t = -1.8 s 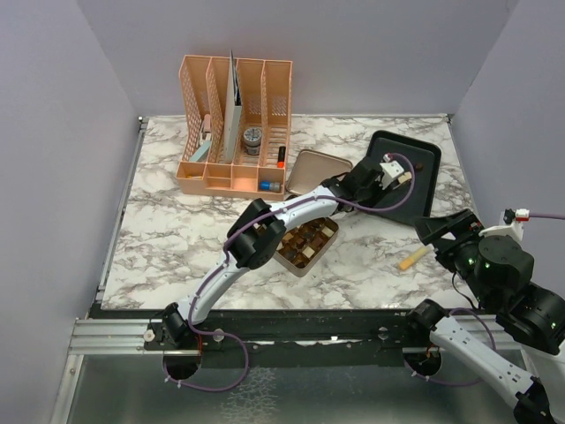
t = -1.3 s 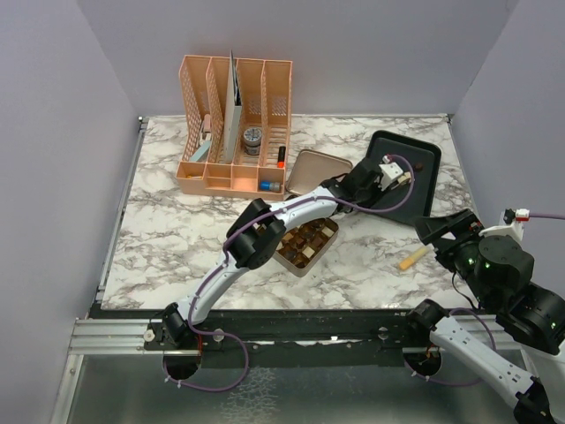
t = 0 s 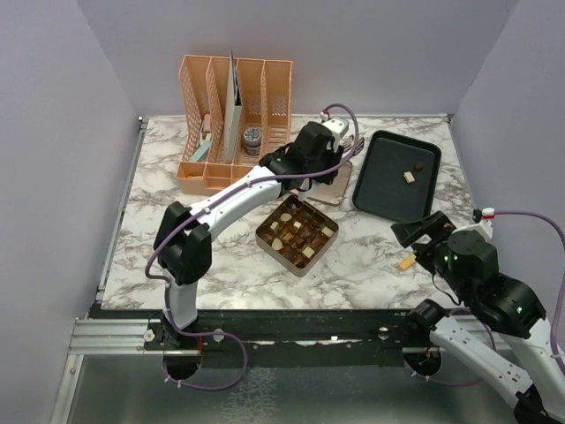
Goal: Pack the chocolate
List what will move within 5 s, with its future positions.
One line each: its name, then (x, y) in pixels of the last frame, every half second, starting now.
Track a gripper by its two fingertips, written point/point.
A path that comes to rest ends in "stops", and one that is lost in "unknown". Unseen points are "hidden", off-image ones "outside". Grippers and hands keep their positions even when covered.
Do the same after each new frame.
metal tongs: (330, 170) (295, 196) (262, 223) (250, 235) (248, 239) (245, 243) (244, 242) (243, 240) (233, 229) (213, 220) (199, 233)
robot's left gripper: (325, 168)/(335, 172) (290, 194)/(301, 199) (259, 221)/(270, 225) (243, 237)/(255, 240) (240, 244)/(252, 246) (238, 246)/(250, 248) (237, 246)/(251, 249) (236, 242)/(251, 244) (229, 227)/(244, 228) (207, 225)/(224, 222) (192, 243)/(205, 236)
robot's right gripper: (395, 226)/(414, 243) (386, 226)/(405, 243) (379, 222)/(399, 239) stops

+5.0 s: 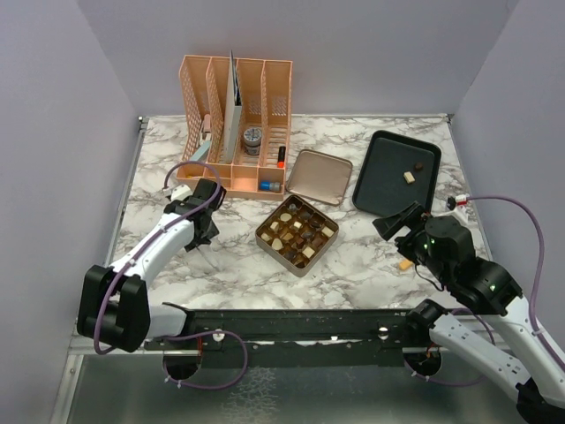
metal tongs: (198, 234) (207, 243) stops
square rose-gold tin lid: (319, 177) (319, 177) (319, 177) (319, 177) (319, 177) (319, 177) (319, 177) (320, 175) (323, 167) (323, 153) (324, 151)
robot's left gripper: (192, 244)/(205, 236) (197, 249)/(212, 238) (195, 244)/(217, 229) (216, 199)/(244, 195) (226, 202)/(253, 204) stops
robot's right gripper: (377, 221)/(397, 237) (377, 223)/(397, 239) (375, 226)/(395, 242) (345, 215)/(367, 227) (327, 188)/(339, 188) (321, 193)/(332, 186) (317, 199)/(326, 190) (319, 197)/(322, 193) (315, 189)/(315, 189) (313, 177)/(313, 177) (315, 160)/(315, 160)

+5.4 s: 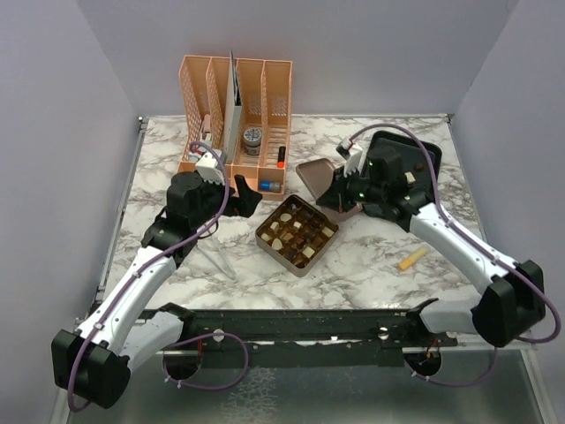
square rose-gold tin lid: (329, 189) (329, 217) (329, 234) (327, 236) (323, 239) (325, 227) (331, 200) (319, 179) (297, 190) (297, 217) (299, 225)
robot's left gripper: (236, 189)/(261, 194) (274, 191)/(282, 217) (299, 203)/(295, 232) (304, 210)/(298, 232) (302, 221)/(300, 226) (297, 217)/(296, 222) (298, 200)/(299, 205) (284, 190)/(287, 192) (270, 189)/(272, 188) (267, 208)/(268, 207) (267, 216)/(268, 214)
robot's right gripper: (318, 201)/(318, 201) (325, 229)/(325, 229) (328, 244)/(328, 244) (328, 247)/(328, 247) (326, 248)/(326, 248) (335, 219)/(347, 213) (369, 195)/(388, 194) (371, 202)/(388, 207) (357, 215)/(373, 224) (349, 225)/(364, 235) (348, 225)/(362, 234)

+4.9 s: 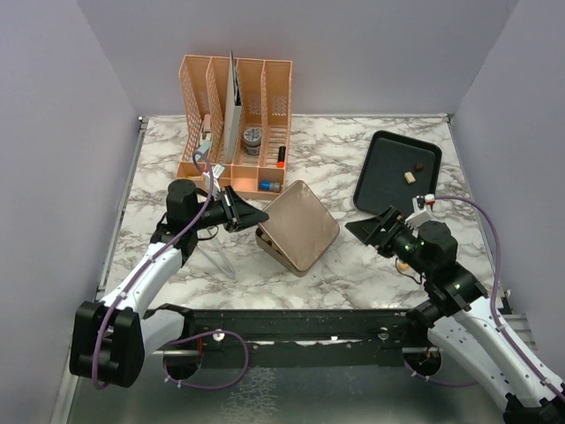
robot's left gripper: (267, 216)/(268, 215) (268, 215)/(269, 213) (268, 217)/(269, 216) (272, 216)/(273, 214) (272, 220)/(273, 218) (267, 224)/(269, 222) (249, 221)/(259, 214) (242, 217)/(258, 212) (250, 225)/(266, 222) (256, 227)/(270, 224) (249, 227)/(264, 225)
robot's right gripper: (348, 224)/(363, 234) (347, 225)/(361, 235) (345, 225)/(359, 235) (345, 225)/(359, 235) (337, 236)/(351, 245) (330, 242)/(338, 249) (326, 242)/(332, 248) (325, 242)/(330, 246) (325, 244)/(328, 247) stops

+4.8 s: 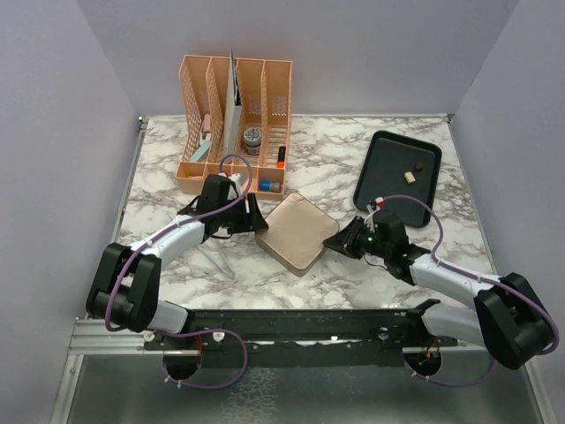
robot's left gripper: (253, 228)/(267, 226) (250, 227)/(266, 225) (252, 226)/(270, 225) (259, 223)/(276, 222) (262, 223)/(277, 224) (258, 224)/(270, 224) (256, 222)/(265, 222) (254, 209)/(263, 209) (254, 223)/(259, 223) (253, 221)/(262, 221) (263, 214)/(269, 214)
robot's right gripper: (324, 242)/(326, 244) (322, 236)/(325, 239) (324, 233)/(330, 239) (324, 241)/(330, 247) (322, 236)/(327, 241) (322, 236)/(326, 240) (323, 237)/(325, 240) (323, 238)/(326, 241) (324, 239)/(326, 242) (325, 223)/(328, 226) (310, 190)/(313, 191)

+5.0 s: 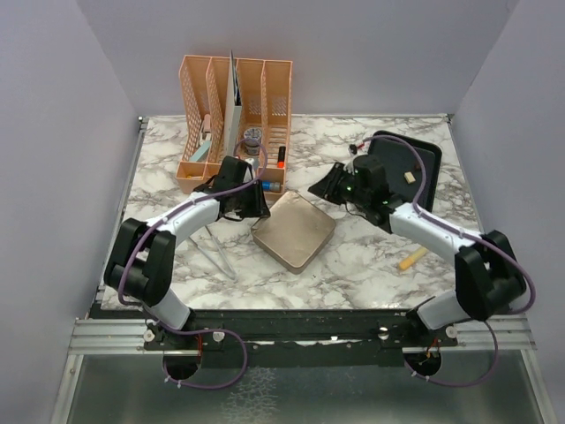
square rose-gold tin lid: (293, 230) (297, 230) (309, 239) (320, 246) (320, 246) (316, 244) (316, 244) (318, 246) (307, 239) stops
square tin box of chocolates: (293, 234) (297, 233) (309, 242) (320, 250) (320, 250) (316, 247) (316, 247) (318, 250) (307, 243) stops
robot's left gripper: (263, 214)/(269, 213) (266, 212)/(272, 211) (269, 228)/(274, 228) (289, 245)/(299, 245) (274, 205)/(290, 206) (268, 217)/(281, 217) (282, 229)/(291, 229) (291, 242)/(295, 242) (285, 233)/(300, 234) (257, 202)/(277, 204) (270, 213)/(286, 216)
robot's right gripper: (310, 190)/(312, 191) (288, 195)/(288, 195) (298, 199)/(304, 201) (329, 209)/(350, 215) (332, 218)/(350, 222) (309, 211)/(322, 210) (329, 200)/(352, 203) (331, 217)/(343, 219) (316, 198)/(334, 199) (333, 202)/(356, 214) (336, 233)/(351, 251)

